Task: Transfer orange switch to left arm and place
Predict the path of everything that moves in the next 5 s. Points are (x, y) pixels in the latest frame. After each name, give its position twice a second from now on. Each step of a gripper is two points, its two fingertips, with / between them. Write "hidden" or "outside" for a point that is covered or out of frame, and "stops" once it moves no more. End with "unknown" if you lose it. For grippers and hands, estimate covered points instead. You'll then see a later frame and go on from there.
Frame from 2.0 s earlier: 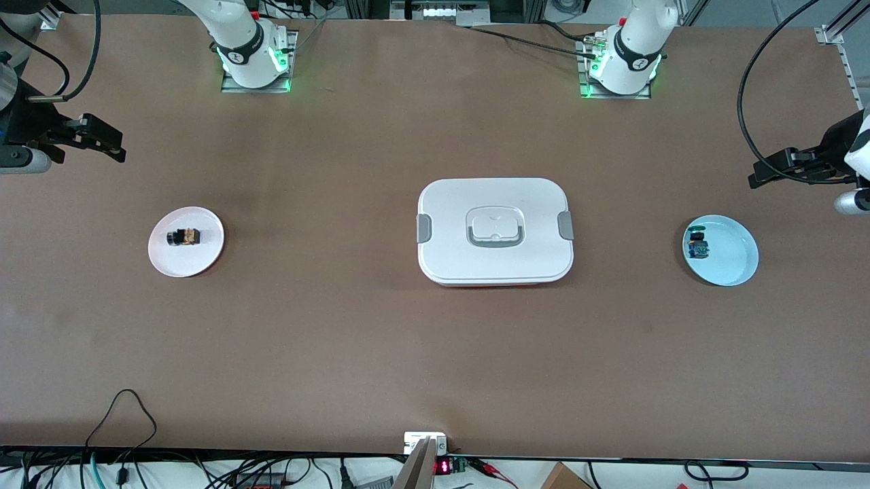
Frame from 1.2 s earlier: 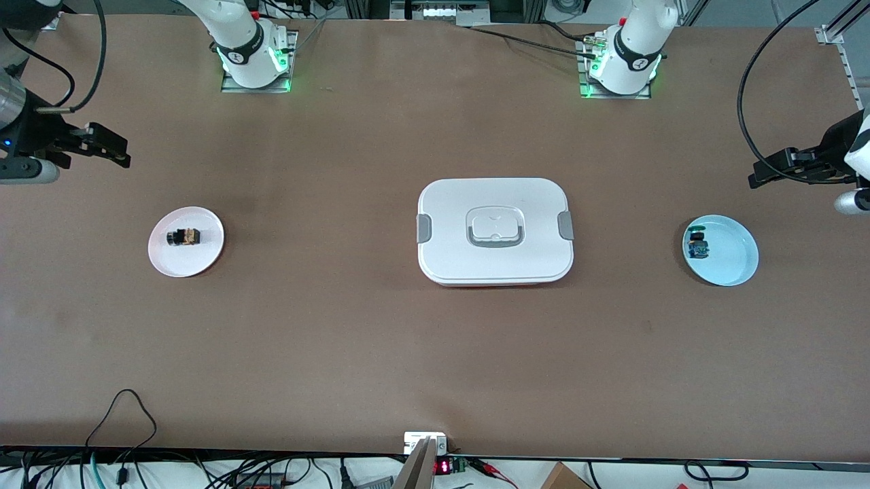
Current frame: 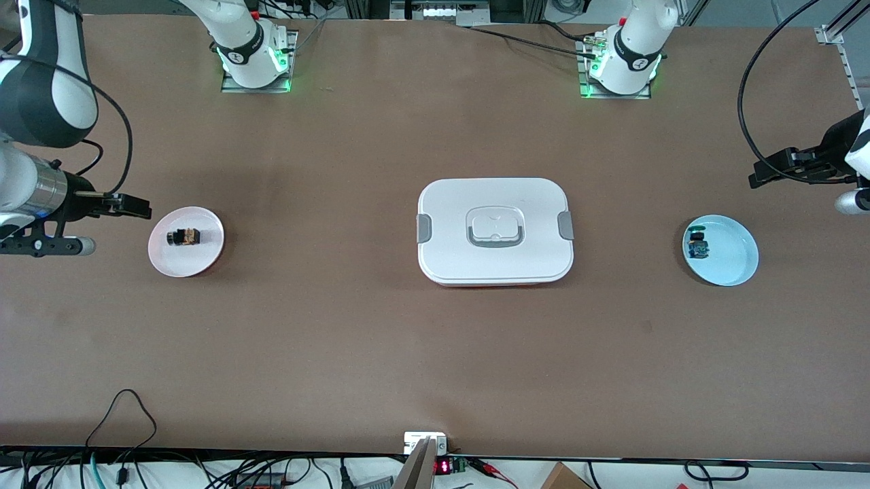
robot's right gripper: (100, 213)/(147, 214) (104, 231)/(149, 232) (134, 242)/(174, 240) (146, 241)/(184, 239) (150, 237)/(187, 235) (153, 235)/(189, 232) (158, 239)/(194, 236) stops

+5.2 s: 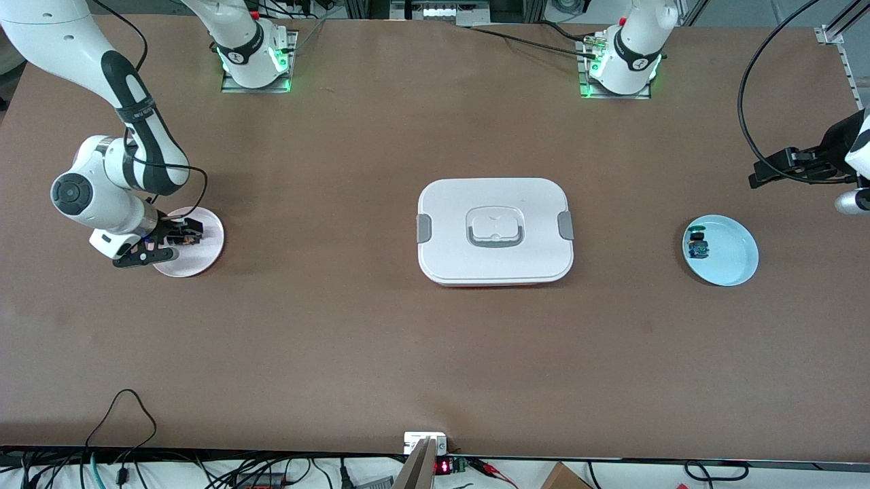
orange switch: (183, 236) (184, 236) (184, 233) (185, 230) (186, 225) (181, 207) (177, 189) (214, 157) (305, 105) (367, 86) (424, 99)
robot's left gripper: (752, 183)/(805, 179) (752, 183)/(805, 179) (752, 183)/(805, 179) (752, 183)/(805, 179) (752, 183)/(805, 179) (752, 183)/(805, 179) (752, 183)/(805, 179) (752, 183)/(805, 180) (738, 185)/(790, 183) (687, 201)/(734, 202) (653, 190)/(690, 191)
robot's right gripper: (162, 241)/(197, 236) (164, 243)/(199, 237) (165, 242)/(200, 237) (171, 241)/(197, 237) (170, 232)/(197, 227) (156, 235)/(185, 228) (144, 221)/(177, 209) (187, 174)/(219, 150) (298, 134)/(324, 92) (375, 112)/(384, 60) (434, 126)/(436, 77)

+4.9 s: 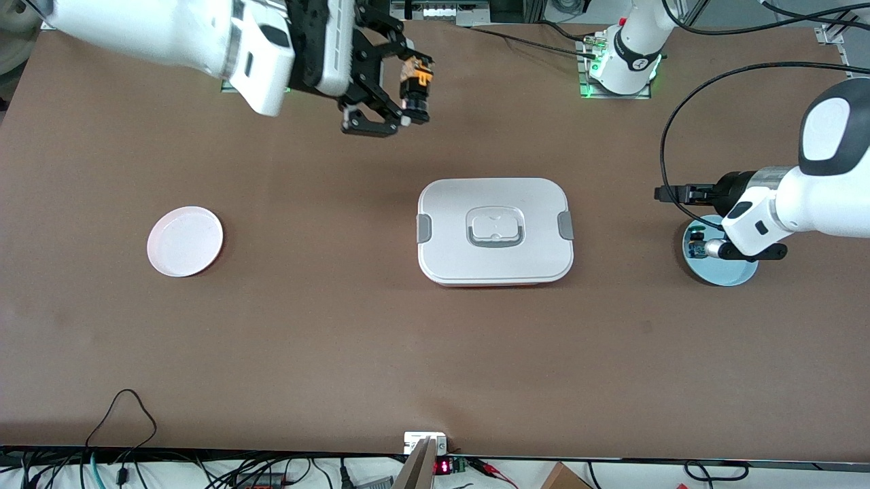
orange switch: (416, 91) (470, 143) (486, 146) (502, 149) (517, 152) (518, 153) (518, 153) (524, 153) (530, 153) (573, 145) (644, 131)
robot's left gripper: (657, 193)/(696, 194) (668, 186)/(672, 181) (654, 180)/(634, 189) (599, 152)/(580, 179) (546, 141)/(542, 158) (517, 145)/(519, 154) (512, 145)/(513, 150) (511, 145)/(513, 150) (515, 147)/(517, 151) (561, 150)/(567, 154) (634, 124)/(647, 128)
robot's right gripper: (425, 118)/(429, 67) (483, 171)/(482, 125) (517, 176)/(517, 130) (524, 178)/(525, 134) (529, 173)/(529, 129) (529, 174)/(529, 130) (528, 174)/(528, 131) (529, 174)/(529, 130) (522, 183)/(523, 126) (508, 197)/(512, 139) (485, 214)/(489, 155)

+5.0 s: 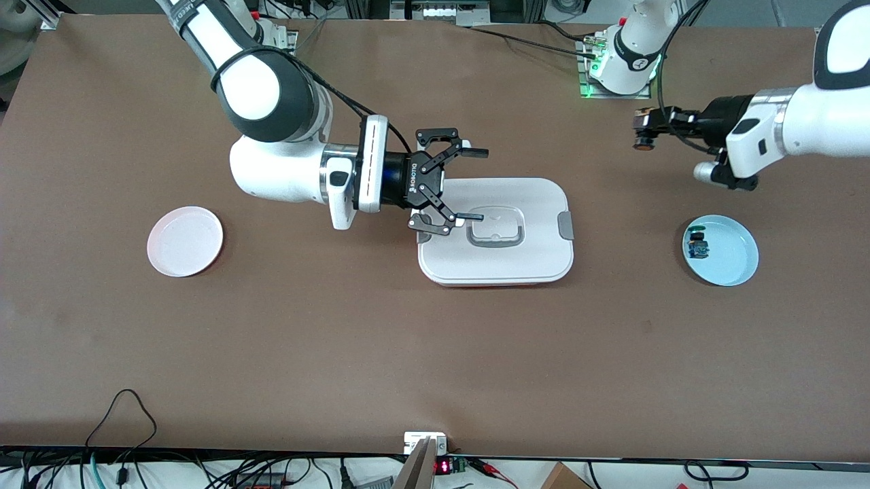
orange switch: (644, 130) (701, 138) (729, 190) (732, 214) (733, 237) (734, 248) stops
robot's left gripper: (635, 123)/(648, 128) (691, 132)/(711, 134) (725, 191)/(745, 193) (727, 225)/(745, 228) (730, 242)/(747, 245) (725, 247)/(742, 248) (724, 247)/(744, 248) (723, 253)/(762, 256) (730, 250)/(776, 254) (750, 225)/(806, 230) (725, 201)/(776, 207)
robot's right gripper: (485, 214)/(489, 155) (425, 217)/(420, 158) (325, 223)/(319, 168) (248, 196)/(257, 150) (209, 186)/(234, 156) (207, 171)/(244, 154) (142, 178)/(191, 171) (71, 174)/(125, 179) (79, 169)/(131, 172) (68, 152)/(121, 152) (71, 157)/(124, 157)

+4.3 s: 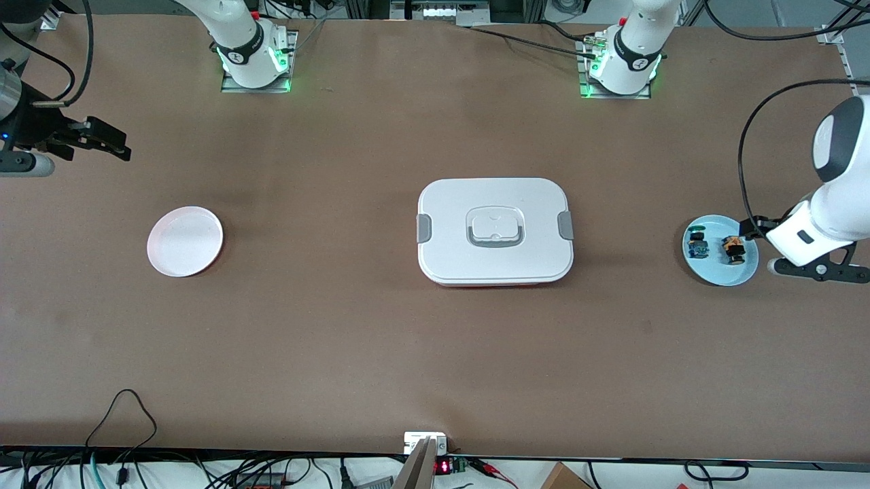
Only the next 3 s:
robot's left gripper: (748, 236)/(801, 241) (730, 214)/(784, 221) (731, 183)/(782, 185) (732, 170)/(782, 171) (734, 168)/(784, 169) (740, 176)/(793, 176) (740, 176)/(794, 178)

